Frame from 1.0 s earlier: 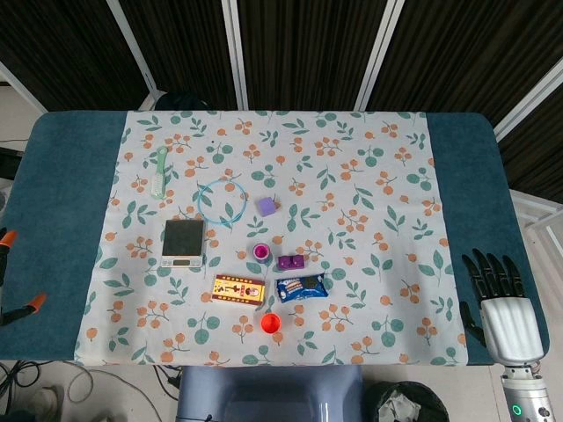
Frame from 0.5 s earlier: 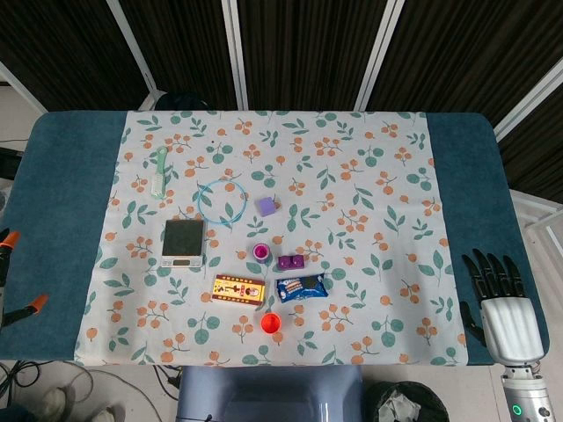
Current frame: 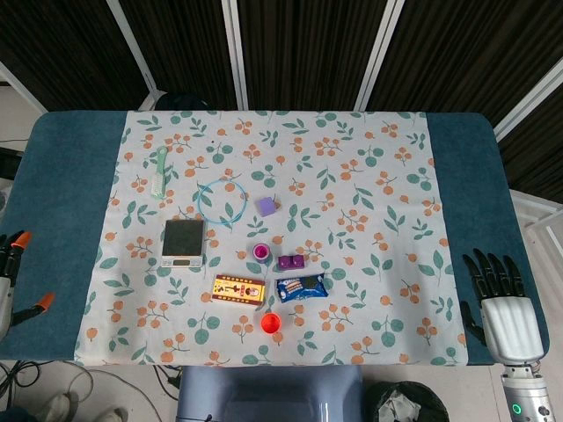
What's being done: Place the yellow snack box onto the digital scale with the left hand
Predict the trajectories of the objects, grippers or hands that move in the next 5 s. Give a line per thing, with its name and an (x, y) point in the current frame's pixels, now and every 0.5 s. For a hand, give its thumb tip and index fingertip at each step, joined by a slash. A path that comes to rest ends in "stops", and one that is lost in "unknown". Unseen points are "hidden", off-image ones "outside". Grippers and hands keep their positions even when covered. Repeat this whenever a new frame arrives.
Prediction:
left robot hand: (53, 294)/(29, 232) (88, 278)/(102, 236) (128, 280)/(150, 251) (135, 284)/(151, 256) (140, 286)/(156, 259) (142, 286)/(159, 260) (145, 287)/(162, 260) (147, 288)/(165, 262) (145, 287)/(163, 259) (146, 278)/(163, 251) (139, 288)/(146, 226)

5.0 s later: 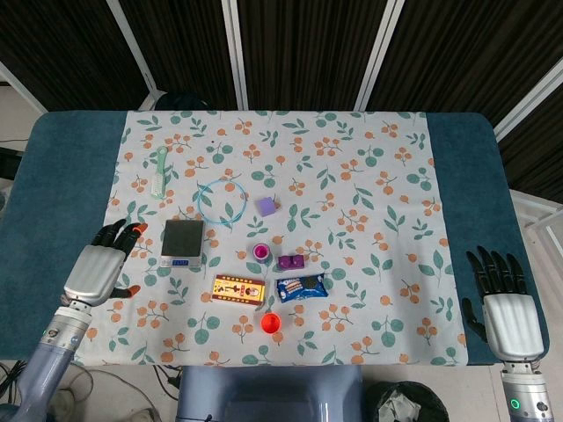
yellow snack box: (238, 289) (238, 289) (238, 289) (238, 289) (238, 288) (229, 278) (188, 247) (171, 232) (179, 236) stops
left robot hand: (139, 288)/(146, 226) (183, 298)/(204, 240) (220, 318)/(245, 268) (229, 312)/(251, 266) (228, 306)/(248, 268) (217, 294)/(237, 260) (178, 266)/(195, 227) (161, 252)/(176, 212) (172, 251)/(187, 215) (168, 255)/(184, 210) (165, 249)/(184, 191)

